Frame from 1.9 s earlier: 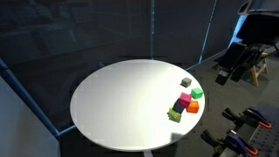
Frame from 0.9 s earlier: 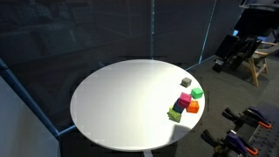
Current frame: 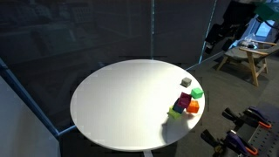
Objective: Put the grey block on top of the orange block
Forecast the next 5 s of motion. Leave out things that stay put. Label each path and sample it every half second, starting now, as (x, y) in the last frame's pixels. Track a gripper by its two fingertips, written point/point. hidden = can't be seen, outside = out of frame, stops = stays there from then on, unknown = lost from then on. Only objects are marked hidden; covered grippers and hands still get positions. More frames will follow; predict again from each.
gripper: (223, 51)/(208, 54) (214, 49)/(199, 51) (205, 48)/(191, 50) (198, 52)/(185, 54) (197, 56)/(185, 58) (196, 58)/(184, 60) (196, 58)/(184, 60) (197, 58)/(185, 60) (196, 57)/(187, 60) (196, 58)/(187, 61) (196, 63)/(188, 66)

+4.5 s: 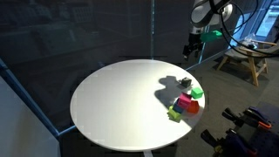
gripper: (196, 58)/(187, 61) (196, 62)/(188, 66) (194, 65)/(186, 69) (193, 69)/(185, 73) (193, 69)/(185, 73) (194, 73)/(185, 77) (193, 74)/(185, 78) (192, 76)/(184, 80) (191, 76)/(183, 80) (191, 77)/(183, 81) (191, 79)/(184, 83)

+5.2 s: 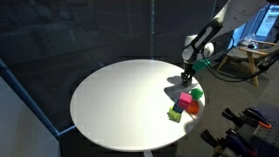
grey block: (187, 82) (186, 82) (185, 80) (184, 77) (187, 74) (188, 73) (190, 72) (190, 72) (189, 71) (187, 66) (190, 65)
gripper: (190, 80)/(185, 83) (190, 80)/(185, 82) (188, 78)/(183, 80) (187, 75)/(182, 77) (191, 72)/(186, 74) (194, 69)/(188, 72) (195, 69)/(190, 72) (196, 70)/(190, 72) (195, 69)/(190, 71) (193, 64)/(188, 66) (195, 63)/(191, 65)

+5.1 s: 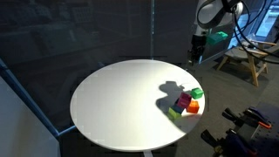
grey block: (191, 65) (196, 70) (195, 74) (193, 77) (191, 80) (193, 82) (195, 84) (195, 85) (195, 86) (195, 88) (196, 90)
gripper: (196, 63)/(191, 66) (201, 67)/(197, 70) (200, 70)/(197, 73) (195, 73)/(193, 77) (194, 76)/(191, 80) (195, 78)/(193, 82) (197, 80)/(195, 84) (198, 81)/(196, 85) (198, 81)/(196, 86) (197, 83)/(195, 88) (198, 86)/(197, 91)

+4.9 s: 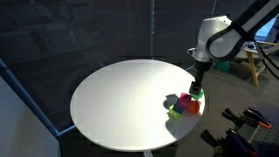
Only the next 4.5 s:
grey block: (195, 89) (197, 93) (198, 96) (197, 99) stops
gripper: (197, 85)/(196, 90) (200, 89)/(199, 94) (200, 92)/(199, 97) (199, 94)/(198, 99) (199, 93)/(198, 101) (199, 90)/(198, 99) (202, 84)/(198, 92) (200, 80)/(192, 86) (194, 74)/(184, 79) (189, 72)/(178, 78)

